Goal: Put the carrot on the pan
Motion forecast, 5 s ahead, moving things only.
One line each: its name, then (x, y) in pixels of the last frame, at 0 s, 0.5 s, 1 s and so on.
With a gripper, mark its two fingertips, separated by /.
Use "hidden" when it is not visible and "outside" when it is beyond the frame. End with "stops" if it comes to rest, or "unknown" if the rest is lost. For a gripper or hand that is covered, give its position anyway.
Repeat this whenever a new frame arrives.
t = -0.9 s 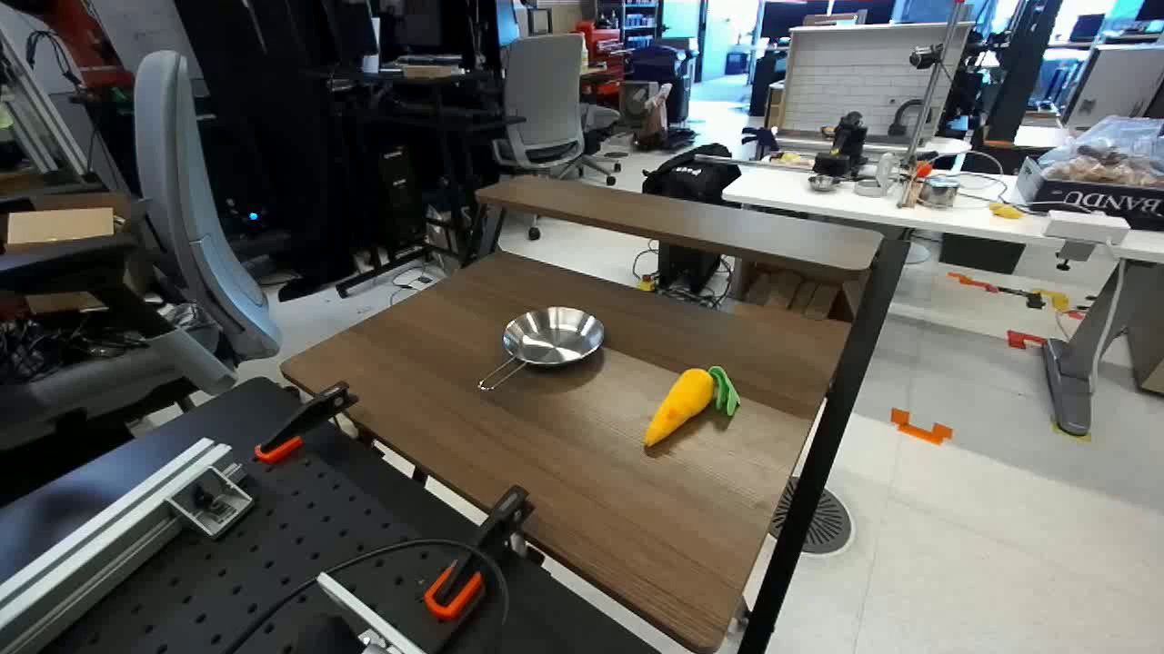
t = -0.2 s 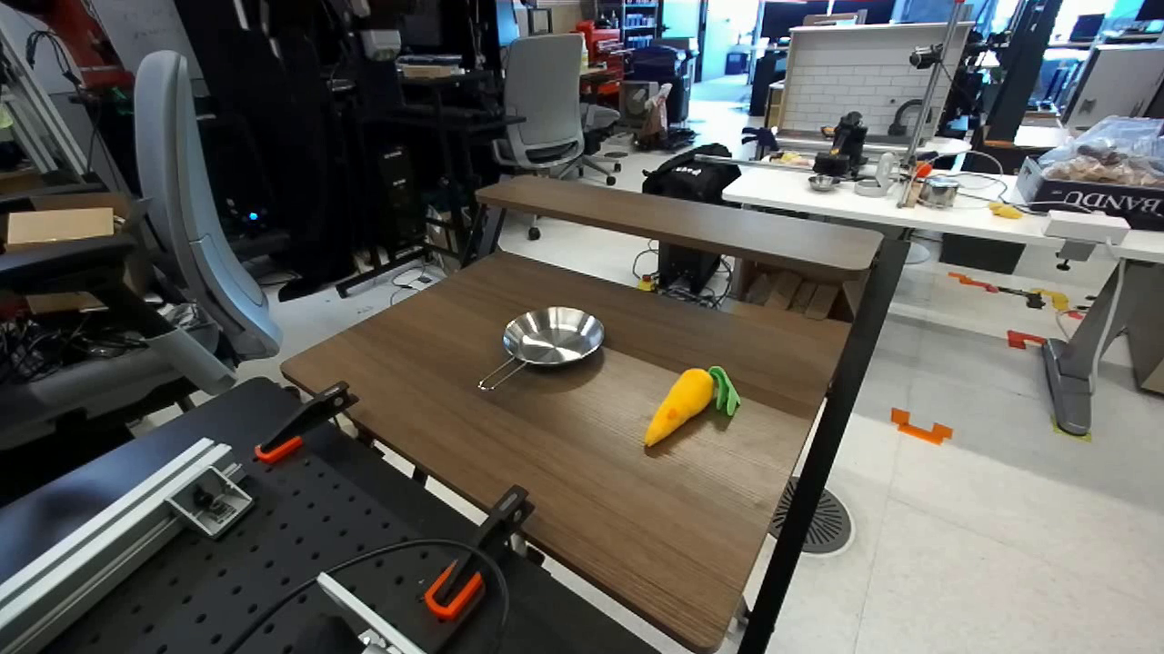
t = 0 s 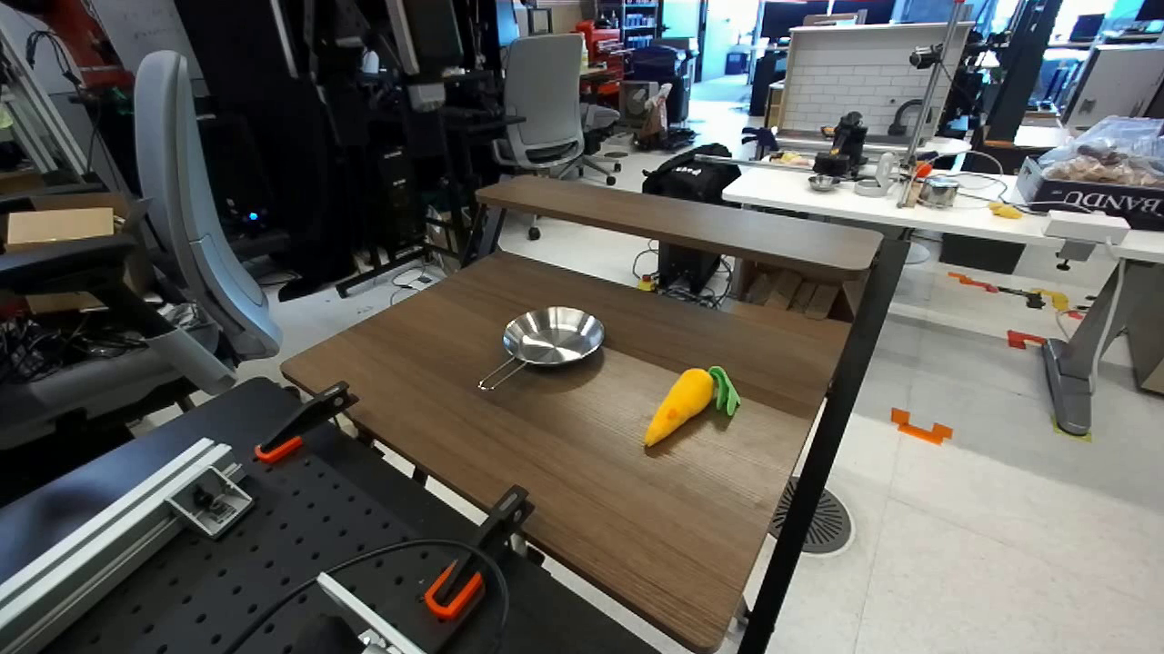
orange plush carrot: (689, 403) (689, 403) (689, 403) (689, 403) (689, 403) (689, 403) (689, 403) (689, 403) (687, 384) (666, 331) (603, 294)
gripper: (431, 153)/(362, 144) (536, 281)/(471, 255) (626, 337)/(561, 306) (682, 353)/(616, 325) (717, 397)/(649, 368) (724, 401)/(658, 374) (714, 411)/(652, 386) (701, 416)/(668, 402) (694, 400)/(684, 396) (668, 330)/(661, 328) (599, 281)/(592, 279)

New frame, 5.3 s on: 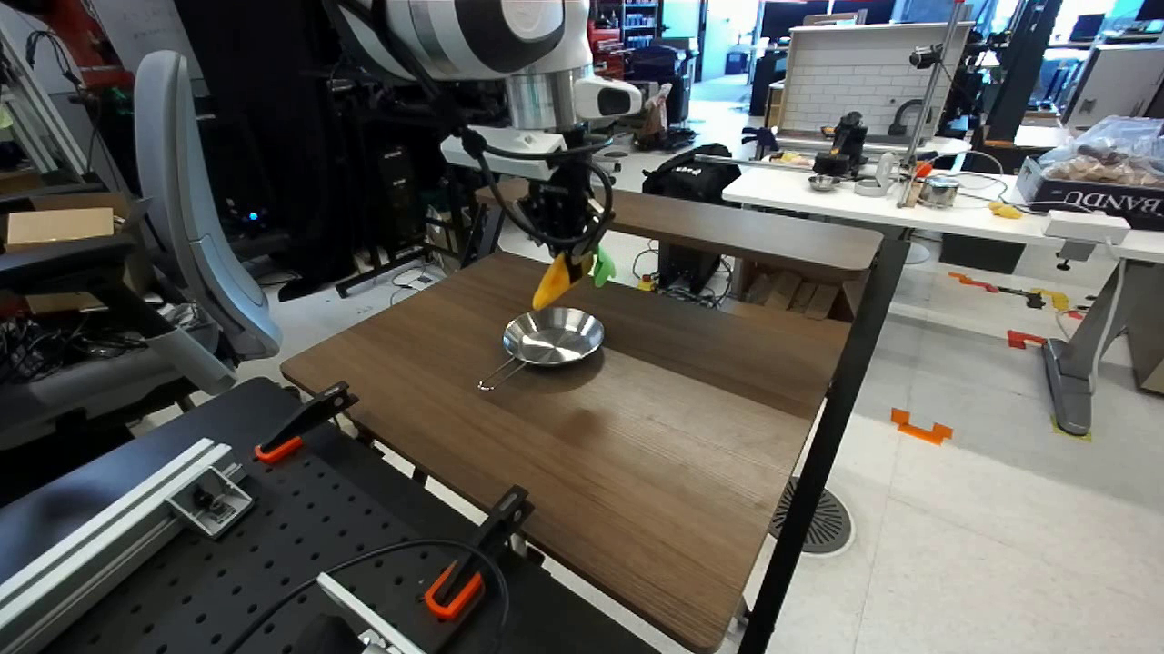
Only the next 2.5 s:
orange plush carrot: (569, 274) (547, 293) (544, 318) (551, 340) stops
gripper: (574, 280)/(567, 278) (552, 300)/(545, 297) (548, 322)/(542, 320) (560, 343)/(537, 334) (582, 335)/(533, 317) (590, 306)/(538, 289)

